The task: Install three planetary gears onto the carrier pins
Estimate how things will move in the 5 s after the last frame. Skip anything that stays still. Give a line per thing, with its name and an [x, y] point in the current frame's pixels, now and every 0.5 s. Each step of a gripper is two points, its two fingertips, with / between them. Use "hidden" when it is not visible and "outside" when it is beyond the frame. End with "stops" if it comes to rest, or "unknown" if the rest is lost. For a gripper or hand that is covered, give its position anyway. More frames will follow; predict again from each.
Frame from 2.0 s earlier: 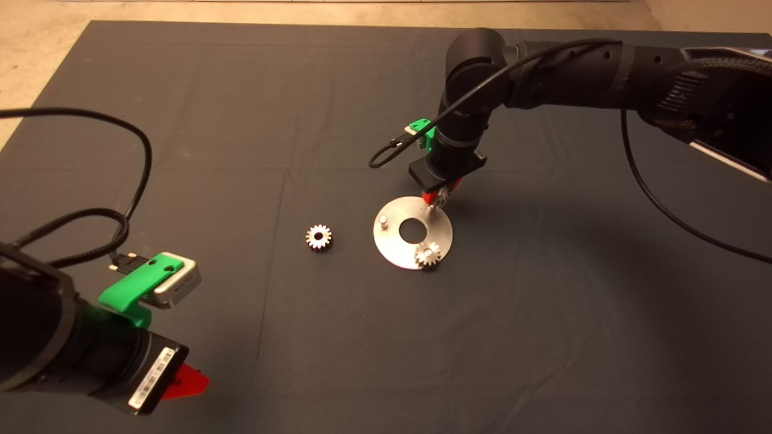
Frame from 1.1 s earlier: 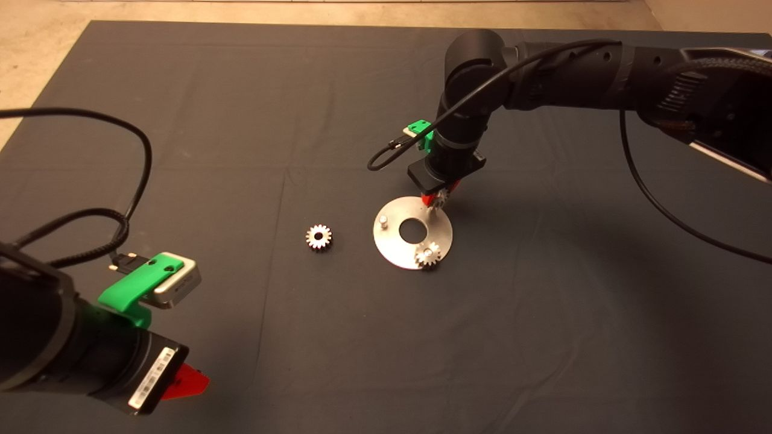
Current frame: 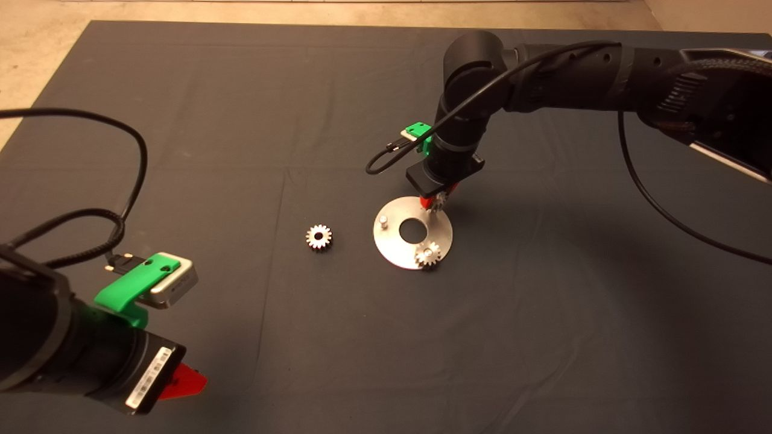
robot's right gripper: [428, 204]/[444, 196] [428, 204]/[444, 196] [428, 207]/[444, 199] [429, 208]/[444, 200] [430, 207]/[445, 199] [430, 208]/[446, 200] [430, 208]/[446, 200] [430, 208]/[447, 200] [430, 207]/[448, 198] [431, 206]/[451, 196] [482, 165]/[506, 157]

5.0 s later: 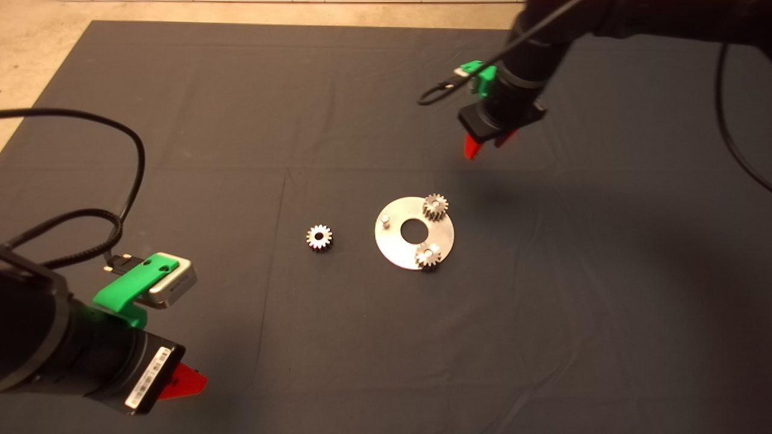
robot's left gripper: [146, 368]/[195, 385] [141, 367]/[190, 385] [176, 355]/[220, 381] [234, 291]/[271, 319] [263, 263]/[296, 287] [279, 254]/[311, 277] [289, 242]/[319, 265] [286, 231]/[314, 253] [296, 230]/[323, 252] [305, 230]/[333, 250] [307, 235]/[334, 254]
robot's right gripper: [482, 165]/[506, 157] [615, 250]/[647, 246] [636, 283]/[670, 280] [645, 294]/[680, 292] [645, 295]/[680, 293] [643, 296]/[677, 293] stops

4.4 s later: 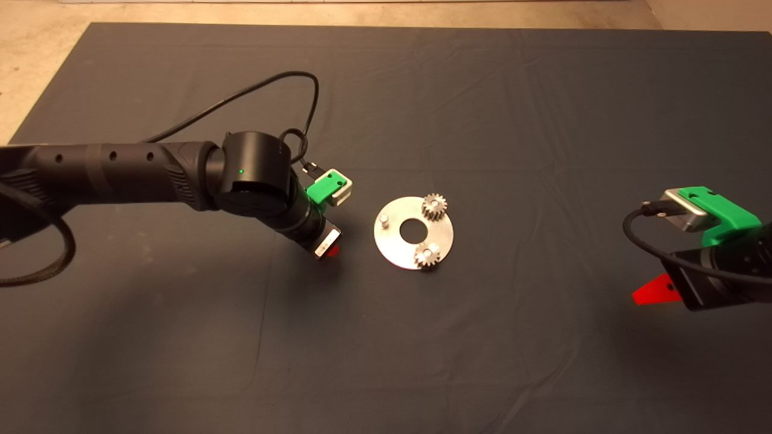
robot's left gripper: [304, 229]/[332, 249] [306, 235]/[334, 254] [307, 234]/[333, 252] [311, 238]/[332, 252] [312, 239]/[330, 251] [314, 240]/[328, 250] [316, 242]/[329, 251] [319, 249]/[331, 259] [354, 238]/[366, 249] [356, 223]/[368, 234] [367, 216]/[379, 227]

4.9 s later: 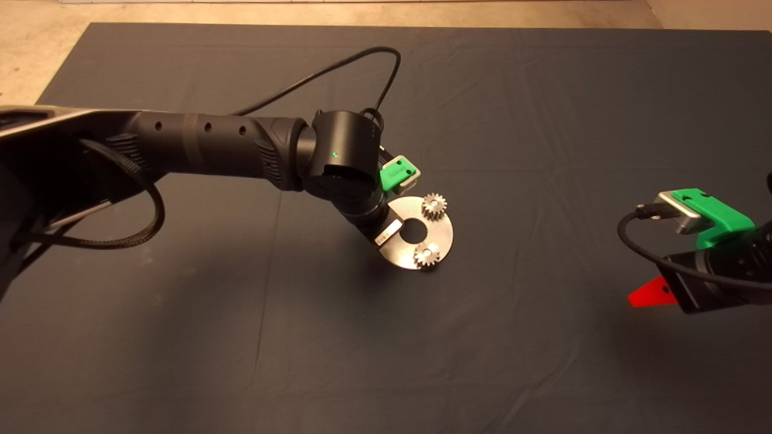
robot's left gripper: [366, 218]/[377, 229] [369, 213]/[381, 224] [374, 215]/[385, 225] [378, 214]/[390, 223] [380, 213]/[392, 222] [382, 212]/[394, 221] [377, 210]/[388, 218] [375, 212]/[386, 220] [377, 219]/[388, 227] stops

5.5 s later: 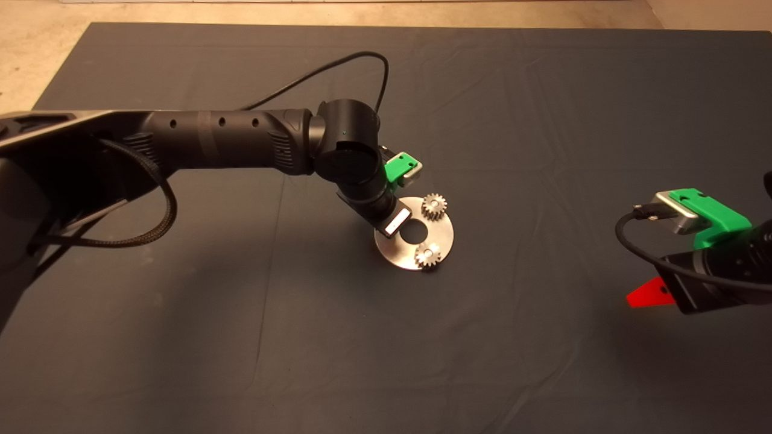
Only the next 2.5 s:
robot's left gripper: [378, 219]/[390, 228] [378, 217]/[394, 230] [375, 221]/[393, 236] [286, 219]/[313, 238] [160, 326]/[200, 339] [101, 372]/[150, 373]
robot's right gripper: [635, 302]/[669, 298] [635, 302]/[669, 298] [635, 302]/[669, 298] [626, 302]/[659, 296] [622, 315]/[654, 309] [693, 370]/[733, 374]

